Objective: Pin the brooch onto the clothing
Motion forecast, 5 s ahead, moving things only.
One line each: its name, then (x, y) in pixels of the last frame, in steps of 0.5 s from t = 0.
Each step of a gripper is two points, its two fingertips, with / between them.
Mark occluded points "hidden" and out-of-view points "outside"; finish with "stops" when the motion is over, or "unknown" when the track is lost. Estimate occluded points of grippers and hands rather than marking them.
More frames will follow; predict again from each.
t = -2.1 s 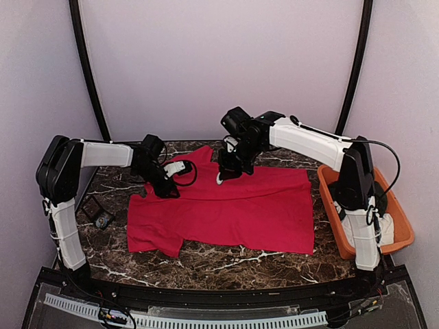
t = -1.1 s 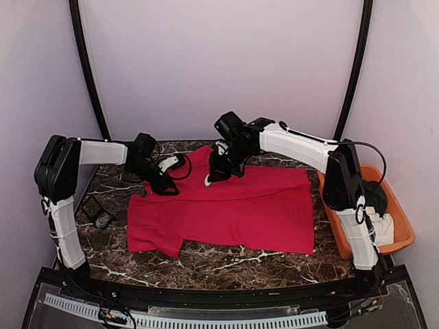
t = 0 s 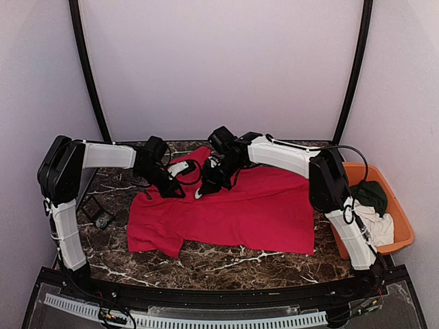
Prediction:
robot's right gripper: (200, 194)/(201, 194) (196, 195)/(196, 196) (197, 201)/(197, 201) (198, 202)/(198, 203) (199, 196)/(200, 196) (197, 192)/(198, 192) (199, 195)/(199, 196) (196, 195)/(196, 195) (194, 197)/(195, 197) stops

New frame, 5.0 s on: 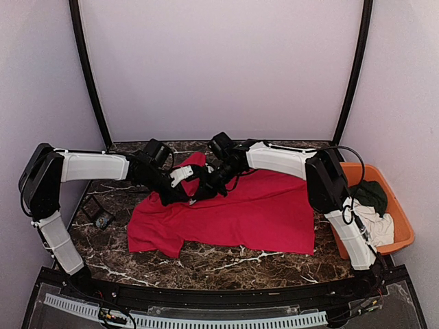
round white brooch: (193, 201) (190, 204) (189, 207) (189, 209) (192, 211) (191, 213) (189, 216) (184, 221) (181, 221) (179, 216) (178, 215)
red T-shirt: (221, 209) (220, 211) (219, 212) (219, 212) (220, 213) (220, 213) (219, 216) (218, 220) (217, 224) stops
robot's left gripper: (188, 199)/(188, 199) (187, 200)/(187, 200) (185, 201)/(185, 201) (185, 202)/(185, 203) (186, 204)/(186, 204) (187, 205)/(187, 205) (187, 204)/(187, 206) (183, 190)/(187, 195) (164, 169)/(171, 176) (160, 199)/(166, 206) (164, 205)/(170, 212)
robot's right gripper: (194, 200)/(194, 200) (191, 204)/(191, 204) (190, 206)/(190, 206) (191, 208)/(191, 208) (194, 210)/(194, 210) (192, 211)/(193, 211) (192, 214)/(192, 214) (184, 216)/(184, 217) (183, 219)/(183, 220) (181, 214)/(181, 215) (180, 213)/(180, 214)

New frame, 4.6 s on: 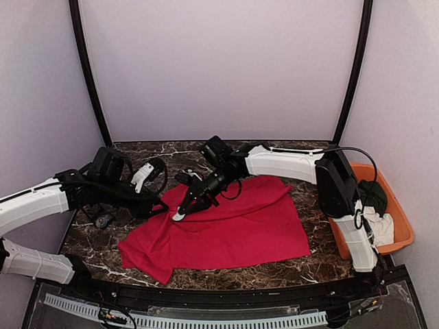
round white brooch: (178, 216) (178, 215) (177, 214) (177, 213) (175, 216) (173, 218) (171, 221) (168, 223) (164, 212) stops
red T-shirt: (216, 226) (216, 226) (216, 226) (215, 226) (215, 228) (215, 229) (215, 230) (214, 233) (212, 234) stops
robot's left gripper: (161, 202)/(167, 208) (164, 205)/(170, 211) (163, 211)/(169, 218) (165, 213)/(171, 219) (162, 209)/(168, 214) (163, 208)/(169, 213) (166, 209)/(171, 213) (160, 201)/(167, 207) (147, 191)/(160, 200) (141, 192)/(156, 203) (153, 203)/(161, 208)
robot's right gripper: (180, 214)/(181, 214) (180, 213)/(180, 214) (179, 213)/(180, 213) (178, 210)/(179, 211) (178, 211)/(178, 211) (175, 217)/(175, 217) (173, 220)/(173, 220) (172, 223)/(172, 223) (168, 211)/(168, 211) stops

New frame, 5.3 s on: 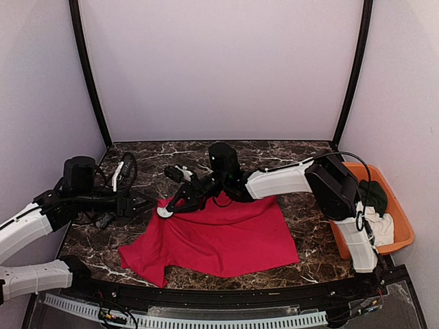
robot's left gripper: (151, 200)/(157, 203) (158, 206)/(162, 207) (156, 208)/(159, 209) (154, 217)/(157, 216) (162, 212)/(164, 210) (160, 206)/(162, 206) stops

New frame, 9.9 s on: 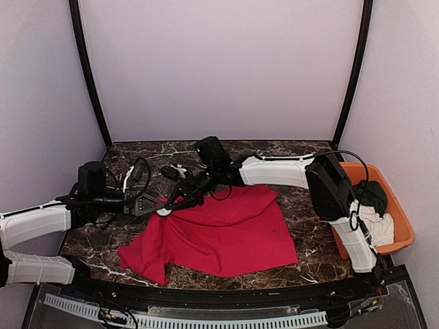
round white brooch: (164, 210) (164, 211) (165, 211) (168, 213) (170, 207) (170, 202) stops
robot's left gripper: (163, 205)/(164, 205) (163, 202)/(163, 202) (159, 203)/(159, 202) (153, 197)/(154, 196) (156, 213)/(155, 211) (165, 213)/(165, 210) (166, 205)/(166, 204) (165, 200)/(165, 198) stops
robot's right gripper: (167, 209)/(167, 210) (165, 207)/(165, 207) (168, 209)/(168, 210) (172, 212)/(172, 212) (174, 205)/(174, 205) (174, 202)/(174, 203) (173, 198)/(174, 199) (174, 203)/(174, 203) stops

